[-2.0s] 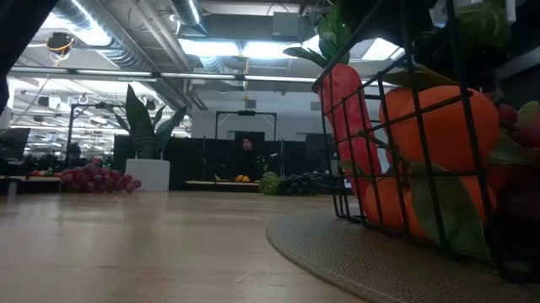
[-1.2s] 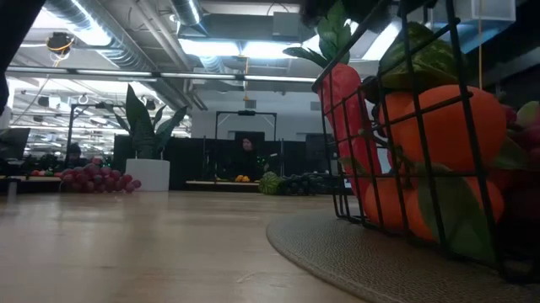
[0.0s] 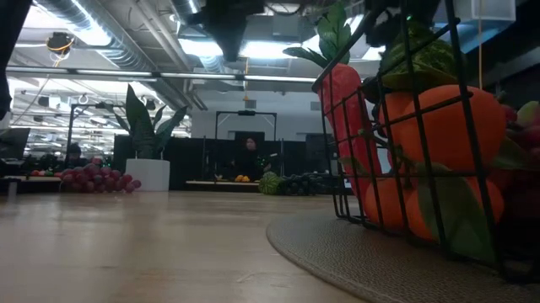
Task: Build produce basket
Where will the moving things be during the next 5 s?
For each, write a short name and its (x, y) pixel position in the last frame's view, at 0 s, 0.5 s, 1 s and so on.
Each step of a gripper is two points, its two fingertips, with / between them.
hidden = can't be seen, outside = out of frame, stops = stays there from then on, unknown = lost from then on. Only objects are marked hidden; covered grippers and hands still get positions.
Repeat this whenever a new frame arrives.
robot's left gripper: (236, 59)/(239, 59) (222, 72)/(225, 73) (227, 77)/(230, 77) (230, 78)/(233, 77) (231, 78)/(234, 77) (231, 78)/(234, 77) (231, 78)/(234, 77) (231, 78)/(234, 77) (231, 78)/(234, 77) (232, 78)/(234, 77) (247, 69)/(247, 67)
robot's right gripper: (388, 91)/(390, 92) (402, 122)/(408, 121) (414, 140)/(419, 138) (427, 154)/(432, 152) (423, 169)/(428, 168) (423, 174)/(428, 173) (423, 177)/(426, 175) (424, 168)/(424, 168) (430, 137)/(430, 137) (429, 85)/(429, 85) (417, 5)/(417, 5)

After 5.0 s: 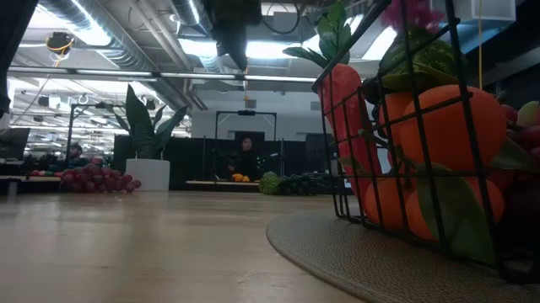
purple grape bunch: (411, 15) (480, 5) (504, 15) (507, 37) (515, 59) (522, 82) (525, 91) stops
robot's left gripper: (247, 69)/(247, 67) (257, 55)/(257, 52) (266, 2)/outside outside outside outside outside (250, 37)/(250, 32) (199, 69)/(202, 68) (161, 95)/(165, 96) (129, 138)/(131, 140)
robot's right gripper: (417, 5)/(417, 5) outside outside outside outside outside outside outside outside outside outside

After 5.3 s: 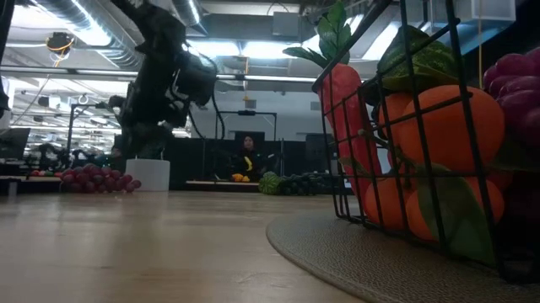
red grape bunch: (96, 179) (96, 179) (96, 179) (95, 179) (97, 176) (124, 161) (150, 146) hidden hidden hidden hidden
robot's left gripper: (124, 153)/(127, 156) (116, 170)/(118, 174) (109, 161)/(110, 165) (104, 166)/(106, 170) (99, 170)/(100, 172) (104, 169)/(104, 169) (153, 127)/(153, 127) (219, 37)/(219, 37) outside outside outside
robot's right gripper: outside outside/(380, 3) (379, 5)/(379, 7) (379, 4)/(380, 7) (379, 4)/(380, 7) (380, 4)/(380, 7) (381, 2)/(380, 5) outside outside outside outside

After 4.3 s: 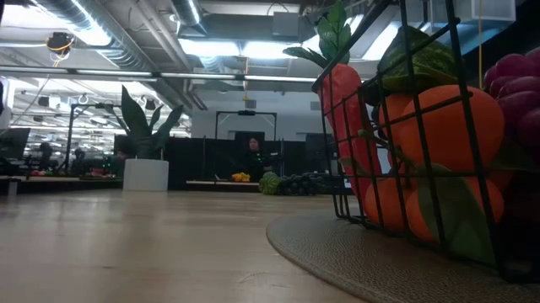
red grape bunch: hidden hidden (426, 19) (440, 26) (463, 38) (477, 45) stops
robot's left gripper: outside outside outside outside outside outside outside (243, 26)/(244, 23) (226, 47)/(228, 45) (221, 51)/(223, 50) (221, 51)/(223, 50)
robot's right gripper: outside outside outside outside outside outside (347, 43)/(345, 46) (313, 110)/(314, 111) (307, 150)/(310, 151) (307, 170)/(310, 169) (303, 170)/(307, 168)

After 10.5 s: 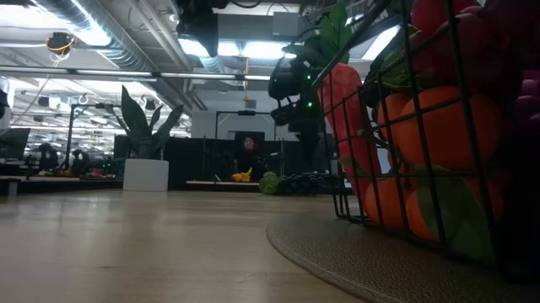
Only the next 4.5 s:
green striped melon: (414, 66) (414, 66) (411, 67) (408, 68) (408, 68) (403, 71) (392, 77) stops
purple grape bunch: (527, 98) (527, 98) (524, 101) (521, 104) (521, 104) (516, 107) (505, 113) stops
red grape bunch: (477, 45) (477, 45) (474, 46) (472, 47) (472, 47) (468, 48) (458, 51) stops
black wire basket: (447, 139) (447, 139) (445, 139) (442, 140) (442, 140) (440, 140) (434, 141) stops
robot's right gripper: (309, 166)/(309, 166) (313, 153)/(313, 153) (317, 157)/(318, 159) (314, 167)/(315, 168) (315, 162)/(316, 163) (319, 162)/(321, 163) (305, 172)/(307, 172) stops

